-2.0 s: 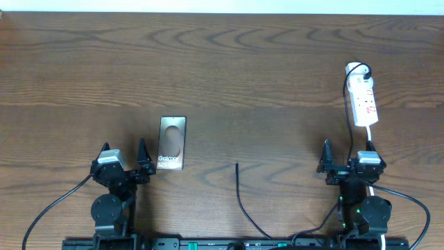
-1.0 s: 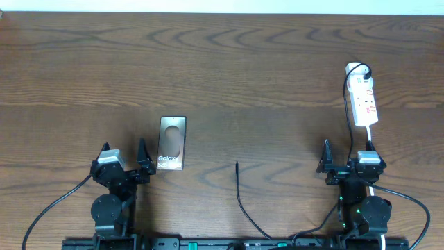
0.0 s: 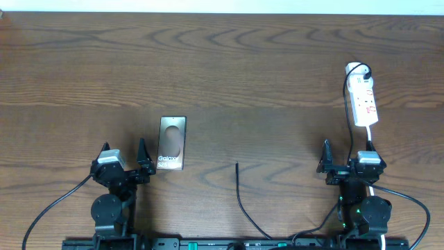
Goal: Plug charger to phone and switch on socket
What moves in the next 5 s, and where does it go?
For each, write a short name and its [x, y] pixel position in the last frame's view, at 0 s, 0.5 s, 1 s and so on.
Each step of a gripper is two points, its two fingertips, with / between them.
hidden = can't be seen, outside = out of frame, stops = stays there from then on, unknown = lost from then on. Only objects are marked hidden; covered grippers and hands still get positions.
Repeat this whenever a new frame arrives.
robot's left gripper: [110, 145]/[142, 140] [110, 145]/[142, 140] [110, 145]/[142, 140] [110, 145]/[142, 140] [110, 145]/[142, 140] [113, 144]/[146, 141] [99, 117]/[137, 116] [112, 95]/[146, 94] [124, 111]/[158, 109] [129, 111]/[163, 108] [143, 126]/[175, 125]

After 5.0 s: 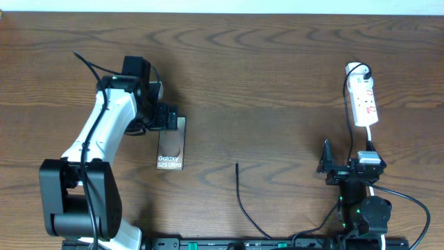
robot's left gripper: [143, 126]/[175, 125] [154, 133]/[185, 135] [152, 134]/[184, 134] [155, 143]/[186, 143] [159, 143]/[189, 144] [156, 144]/[187, 145] [155, 146]/[186, 148] stops

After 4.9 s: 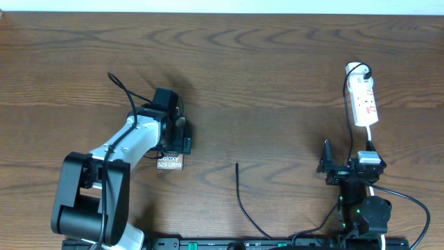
Galaxy S25 Ultra phone: [171, 143] [170, 143] [169, 142] [169, 142] [169, 142] [169, 142] [171, 105] [173, 93] [173, 90] [174, 87] [179, 90]
robot's left gripper: [154, 147]/[185, 149] [157, 147]/[183, 149] [158, 147]/[182, 149] [159, 147]/[181, 149] [159, 147]/[181, 149] [159, 147]/[181, 149] [160, 113]/[184, 116] [167, 98]/[191, 94] [151, 94]/[151, 70] [178, 99]/[174, 70] [184, 102]/[180, 73]

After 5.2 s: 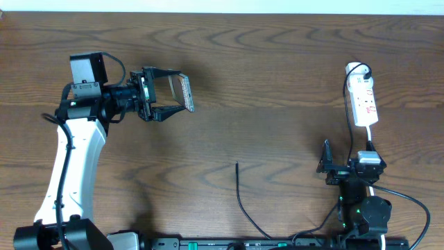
Galaxy S25 Ultra phone: [180, 90] [177, 100] [167, 131] [166, 135] [166, 135] [166, 135] [168, 136] [170, 138] [173, 139] [176, 140] [177, 140]
robot's left gripper: [184, 102]/[180, 73] [180, 106]/[180, 79] [165, 144]/[176, 121] [162, 145]/[175, 123] [162, 146]/[175, 123] [162, 146]/[175, 124] [163, 146]/[173, 123] [166, 147]/[169, 122] [175, 150]/[176, 125] [181, 151]/[181, 126] [181, 151]/[181, 126]
robot's right gripper: [327, 141]/[366, 142] [327, 141]/[366, 142] [327, 141]/[366, 142] [325, 141]/[364, 141] [307, 137]/[344, 122] [272, 96]/[279, 94] [226, 120]/[232, 123] [195, 128]/[208, 130] [181, 136]/[195, 135] [179, 138]/[190, 136] [181, 134]/[191, 134]

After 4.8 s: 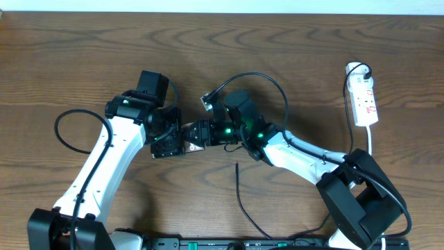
Galaxy S25 Ultra phone: [177, 140] [178, 140] [178, 141] [180, 141] [184, 139] [206, 111] [225, 71] [225, 60] [223, 59] [222, 59] [212, 58]
robot's left gripper: [181, 151]/[181, 126] [181, 151]/[180, 126] [182, 152]/[181, 127] [182, 150]/[182, 128] [183, 151]/[183, 129] [168, 138]/[176, 112] [178, 119]/[189, 98] [189, 87]/[198, 71] [198, 76]/[207, 65] [197, 73]/[210, 61] [193, 54]/[206, 36]
robot's right gripper: [181, 135]/[190, 134] [176, 137]/[187, 137] [179, 136]/[184, 136] [182, 137]/[182, 137] [184, 136]/[184, 136] [212, 110]/[212, 110] [233, 62]/[233, 63] [235, 56]/[235, 56] [234, 56]/[234, 56] [230, 57]/[230, 58] [220, 56]/[220, 57]

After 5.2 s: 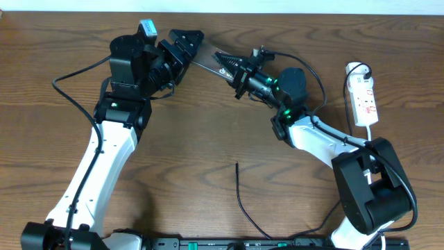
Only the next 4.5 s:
Galaxy S25 Ultra phone: [206, 58] [197, 59] [193, 58] [193, 58] [184, 59] [145, 63] [136, 81] stops
robot's left gripper: [190, 54]/[202, 33] [185, 50]/[195, 33] [186, 44]/[190, 38] [187, 41]/[188, 40] [186, 42]/[187, 41] [138, 44]/[138, 44] [142, 61]/[142, 61] stops
robot's right gripper: [215, 56]/[215, 56] [204, 59]/[204, 60] [203, 58]/[202, 59] [202, 58]/[202, 58] [203, 48]/[193, 75] [209, 56]/[207, 73] [200, 95]/[205, 100] [207, 101]/[226, 110] [236, 147]/[269, 147] [222, 159]/[255, 162]

